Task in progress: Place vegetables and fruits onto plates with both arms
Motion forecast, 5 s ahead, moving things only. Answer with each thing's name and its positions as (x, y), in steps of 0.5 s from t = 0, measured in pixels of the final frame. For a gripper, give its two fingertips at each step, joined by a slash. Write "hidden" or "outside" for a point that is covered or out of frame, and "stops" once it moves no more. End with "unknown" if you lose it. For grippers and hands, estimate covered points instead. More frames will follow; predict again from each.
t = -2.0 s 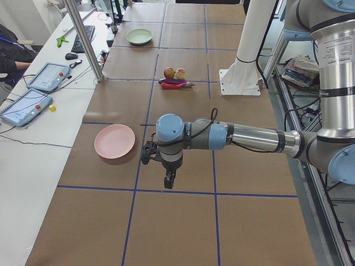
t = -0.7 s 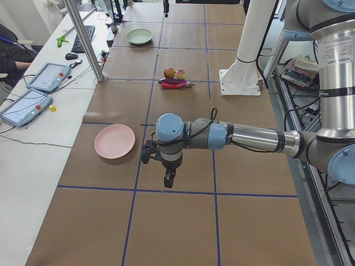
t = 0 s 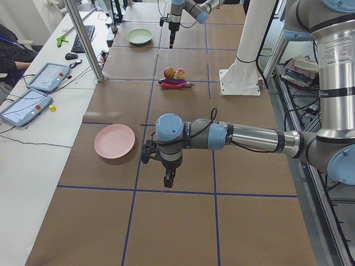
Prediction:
yellow-pink peach: (180, 74) (180, 74) (180, 74) (177, 67) (172, 57) (166, 48) (154, 40) (141, 32) (143, 33) stops
robot's left gripper: (170, 185)/(175, 165) (171, 185)/(175, 166) (171, 185)/(175, 166) (171, 186)/(176, 167) (171, 186)/(176, 167) (171, 186)/(176, 166) (170, 185)/(175, 166) (170, 185)/(175, 166) (170, 184)/(175, 165) (168, 182)/(173, 163) (145, 158)/(154, 142)
robot's right gripper: (172, 51)/(173, 45) (176, 68)/(178, 61) (175, 75)/(177, 67) (178, 78)/(179, 69) (177, 72)/(178, 65) (162, 47)/(162, 40) (144, 33)/(143, 27) (141, 34)/(140, 28) (143, 34)/(142, 29) (142, 34)/(142, 28) (141, 25)/(141, 20)

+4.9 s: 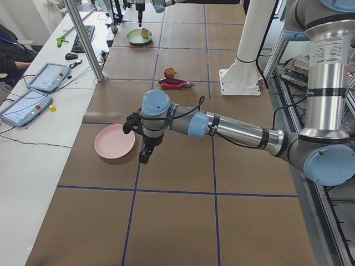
purple eggplant: (175, 82) hidden hidden (175, 82) (175, 82) (175, 82) (175, 81) (164, 83) (144, 90) (130, 104) (121, 123)
robot's left gripper: (147, 163)/(157, 147) (144, 124)/(150, 109) (162, 92)/(166, 80) (171, 85)/(173, 75) (174, 83)/(175, 74) (177, 85)/(179, 78) (178, 85)/(179, 80) (172, 79)/(173, 75) (154, 84)/(154, 80) (122, 113)/(123, 110) (111, 142)/(113, 138)
robot's right gripper: (141, 28)/(141, 22) (145, 15)/(145, 11) (155, 9)/(155, 5) stops

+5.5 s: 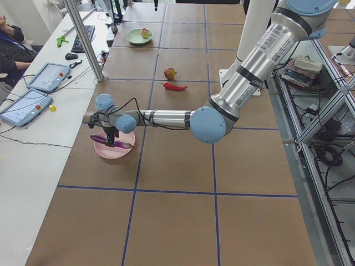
reddish pomegranate: (170, 73) (170, 73) (170, 73) (170, 73) (170, 73) (165, 69) (159, 64) (149, 52) (144, 45) (139, 38) (139, 37)
robot's left gripper: (113, 147)/(117, 138) (115, 142)/(122, 129) (117, 140)/(123, 127) (117, 138)/(123, 124) (118, 138)/(124, 124) (118, 138)/(124, 124) (119, 134)/(125, 121) (126, 118)/(130, 105) (128, 111)/(131, 98) (130, 112)/(133, 99) (131, 112)/(135, 100)
robot's right gripper: (156, 11)/(156, 7) (155, 25)/(156, 21) (160, 50)/(161, 45) (166, 65)/(166, 58) (169, 73)/(169, 65) (170, 75)/(170, 67) (165, 72)/(165, 66) (145, 49)/(146, 44) (136, 31)/(136, 27) (139, 36)/(138, 31) (142, 38)/(140, 32)

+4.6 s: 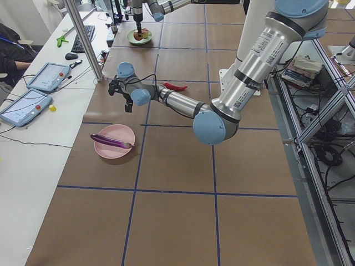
red chili pepper: (174, 87) (174, 87) (174, 87) (174, 87) (174, 87) (175, 87) (169, 88) (159, 88) (141, 104) (131, 123) (125, 134)
robot's left gripper: (131, 112)/(134, 100) (132, 112)/(135, 100) (133, 103)/(136, 91) (144, 91)/(147, 80) (159, 88)/(161, 79) (166, 89)/(168, 82) (167, 88)/(168, 86) (155, 89)/(155, 86) (127, 111)/(129, 108) (117, 132)/(119, 129) (112, 136)/(118, 125)
robot's right gripper: (140, 37)/(139, 33) (141, 37)/(140, 31) (139, 24)/(139, 19) (151, 11)/(151, 6) (172, 8)/(172, 3) (175, 7)/(175, 3) stops

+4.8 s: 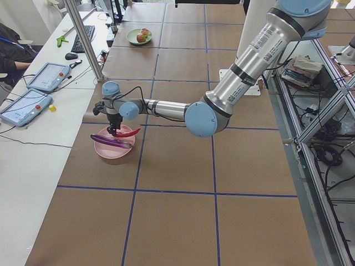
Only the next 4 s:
robot's left gripper: (114, 136)/(118, 129) (110, 137)/(117, 124) (108, 147)/(117, 132) (131, 174)/(140, 156) (159, 194)/(165, 174) (165, 198)/(170, 177) (167, 203)/(173, 183) stops
robot's right gripper: (176, 8)/(176, 4) (177, 8)/(177, 4) (178, 8)/(178, 4) (179, 5)/(178, 1) (181, 2)/outside stops

